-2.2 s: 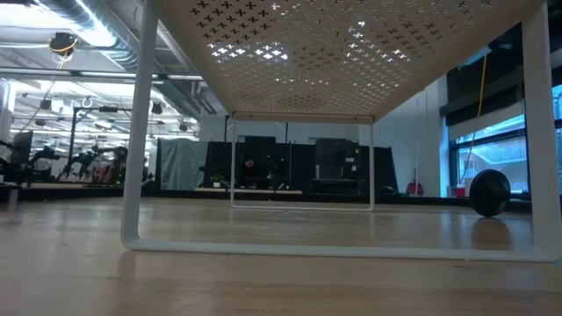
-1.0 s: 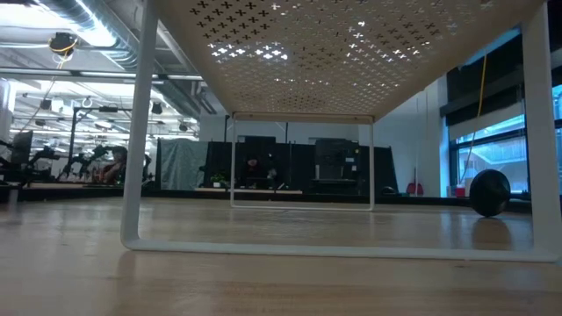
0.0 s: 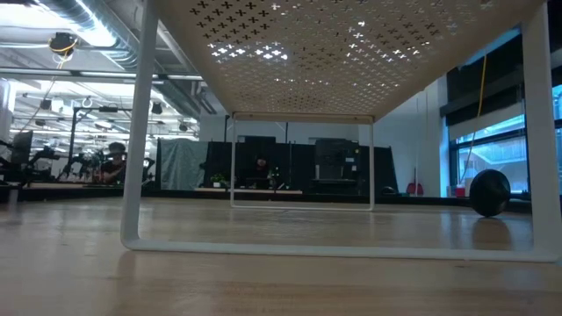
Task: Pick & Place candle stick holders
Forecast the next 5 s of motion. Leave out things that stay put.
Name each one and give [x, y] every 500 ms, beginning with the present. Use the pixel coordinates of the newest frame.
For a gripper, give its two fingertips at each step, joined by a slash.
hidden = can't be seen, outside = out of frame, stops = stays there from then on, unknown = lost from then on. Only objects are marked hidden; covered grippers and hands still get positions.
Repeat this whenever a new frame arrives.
black candlestick holder: [492, 194] [492, 194] [492, 194] [492, 194] [492, 194] [492, 194] [492, 194] [494, 194] [497, 195] [489, 196] [471, 197]
robot's right gripper: outside outside outside/[430, 61] [505, 150]/[533, 169] [508, 180]/[540, 189] [513, 199]/[545, 200] [522, 207]/[544, 207] [529, 207]/[536, 207] [534, 208]/[536, 208] [525, 203]/[525, 203] [518, 193]/[518, 193]

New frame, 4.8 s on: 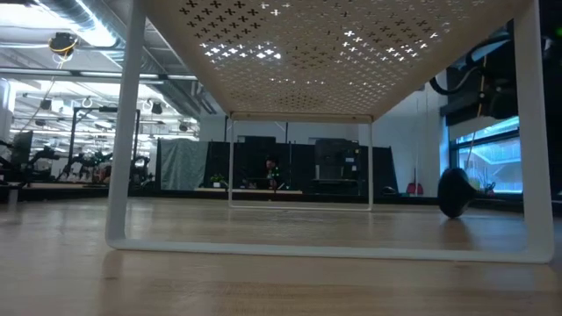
black candlestick holder: [478, 197] [462, 197] [466, 197] stops
robot's right gripper: [517, 193]/[517, 193] [505, 190]/[507, 191] [490, 175]/[491, 181] [513, 176]/[511, 185] [532, 134]/[516, 152] outside outside/[547, 125] outside/[514, 175] outside/[515, 222] outside/[511, 221] outside/[517, 241]

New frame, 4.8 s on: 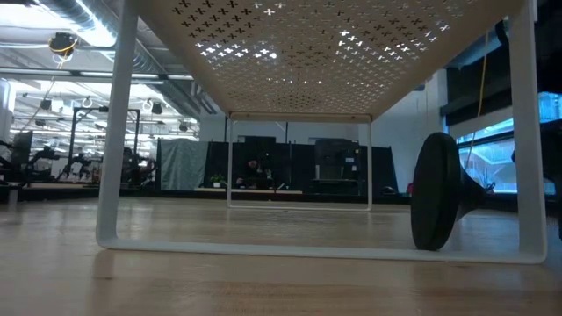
black candlestick holder: [471, 197] [469, 196] [467, 196] [466, 190] [446, 185] [438, 180] [450, 160] [464, 143] [472, 104] [474, 102] [467, 97]
robot's right gripper: outside/[520, 230] outside/[520, 240] outside/[537, 244] outside [497, 224]/[495, 224] [501, 228]/[500, 228] [510, 191]/[509, 192] [512, 176]/[511, 177] [515, 124]/[514, 125] [512, 131]/[512, 131] [500, 129]/[501, 130]

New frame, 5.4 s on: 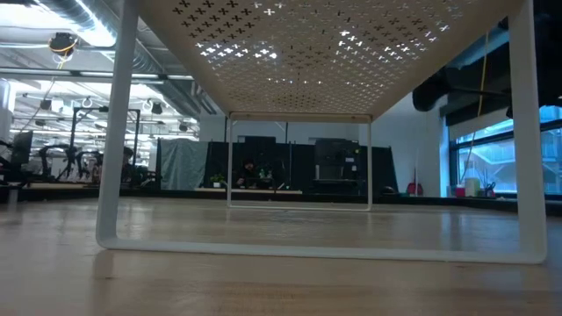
black candlestick holder: [458, 90] [447, 76] [436, 54] hidden hidden hidden hidden hidden hidden hidden hidden
robot's right gripper: [483, 122]/[483, 122] [475, 118]/[475, 118] [450, 76]/[451, 76] [440, 59]/[441, 59] [428, 48]/[429, 48] [414, 28]/[415, 28] [409, 7]/[410, 8] [412, 1]/[412, 2] outside outside outside

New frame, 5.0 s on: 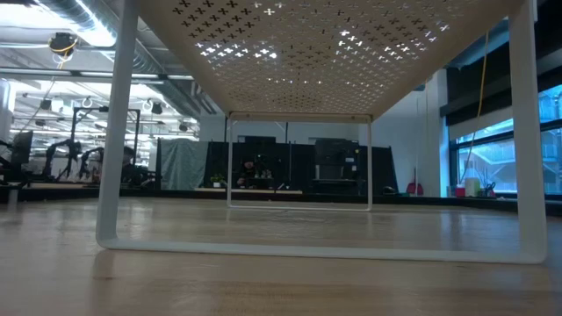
robot's right gripper: outside outside outside outside outside outside outside outside [333, 5]/[333, 7] [358, 18]/[358, 20] [345, 15]/[345, 16]

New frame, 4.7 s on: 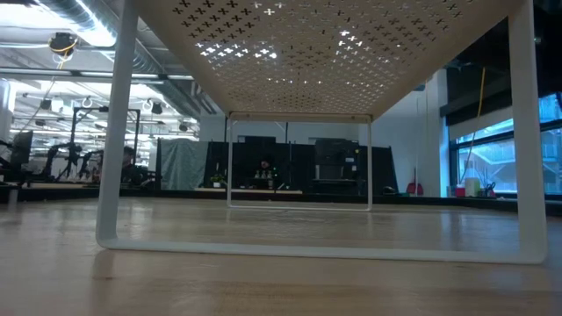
robot's right gripper: [360, 11]/[359, 12] [343, 20]/[342, 21] [355, 19]/[354, 20] [355, 30]/[354, 31] [335, 38]/[334, 39] [332, 43]/[332, 44] [331, 47]/[330, 48] [331, 46]/[331, 47] [332, 46]/[331, 46] [333, 48]/[333, 49] [332, 53]/[332, 54]

